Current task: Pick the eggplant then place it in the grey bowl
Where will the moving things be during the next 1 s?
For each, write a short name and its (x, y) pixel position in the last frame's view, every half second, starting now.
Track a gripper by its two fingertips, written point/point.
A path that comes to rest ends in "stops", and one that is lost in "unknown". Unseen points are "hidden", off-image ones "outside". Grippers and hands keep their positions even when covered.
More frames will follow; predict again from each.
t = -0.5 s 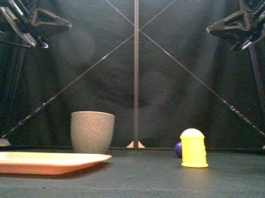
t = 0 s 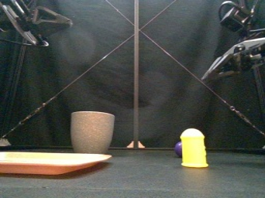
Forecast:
right gripper: (202, 80)/(204, 81) (185, 108)/(193, 112) (178, 134)/(200, 135)

